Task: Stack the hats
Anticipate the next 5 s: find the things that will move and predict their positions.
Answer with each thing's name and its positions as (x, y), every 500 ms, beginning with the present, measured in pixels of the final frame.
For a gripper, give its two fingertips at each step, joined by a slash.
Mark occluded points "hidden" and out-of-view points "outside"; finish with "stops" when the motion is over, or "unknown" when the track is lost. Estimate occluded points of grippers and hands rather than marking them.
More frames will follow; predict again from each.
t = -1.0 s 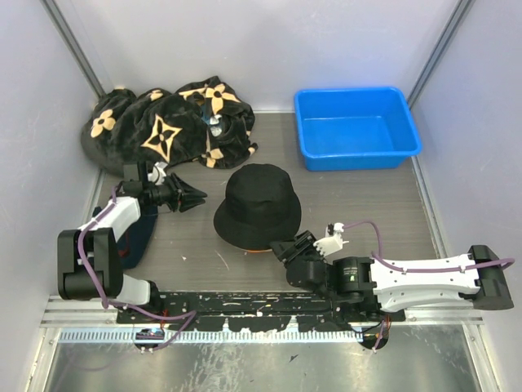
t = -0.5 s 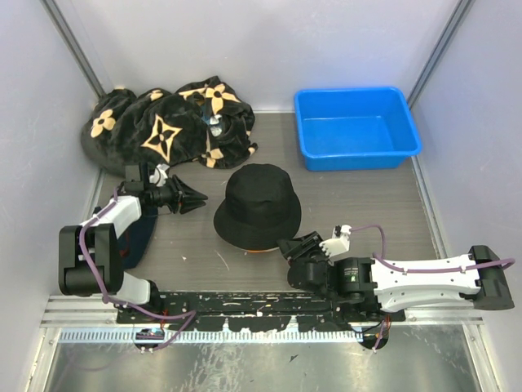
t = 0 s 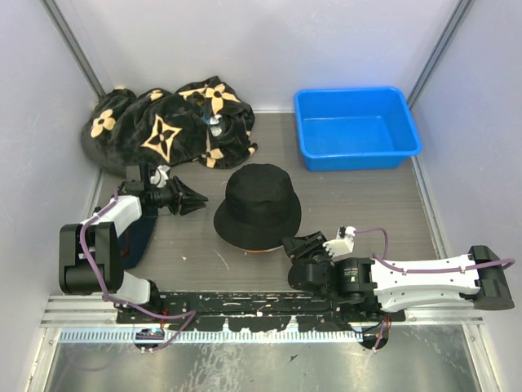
robot's left gripper: (206, 203)/(207, 199) (206, 205)/(207, 200) (206, 206)/(207, 202) (206, 206)/(207, 202) (206, 203)/(207, 199) (206, 201)/(207, 197) (207, 207)/(208, 202) (211, 207)/(213, 203) (205, 210)/(207, 205) (179, 203)/(185, 195) (164, 194)/(180, 177)
robot's right gripper: (284, 238)/(289, 244) (285, 236)/(292, 245) (286, 239)/(288, 241) (292, 248)/(292, 248) (271, 244)/(281, 255) (261, 251)/(270, 262) (264, 246)/(272, 255) (273, 244)/(286, 250) (268, 248)/(289, 252) (332, 210)/(355, 224) (345, 204)/(372, 216)

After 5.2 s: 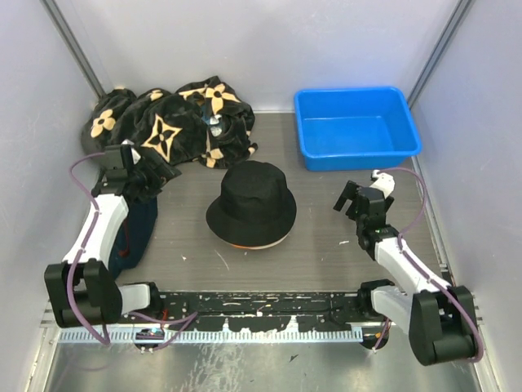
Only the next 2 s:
robot's left gripper: (162, 189)/(179, 172) (161, 186)/(182, 177) (158, 200)/(180, 197) (161, 189)/(183, 189) (161, 188)/(183, 189)
robot's right gripper: (341, 199)/(367, 208) (332, 191)/(357, 197) (329, 191)/(355, 195) (335, 203)/(361, 203) (344, 184)/(371, 186)

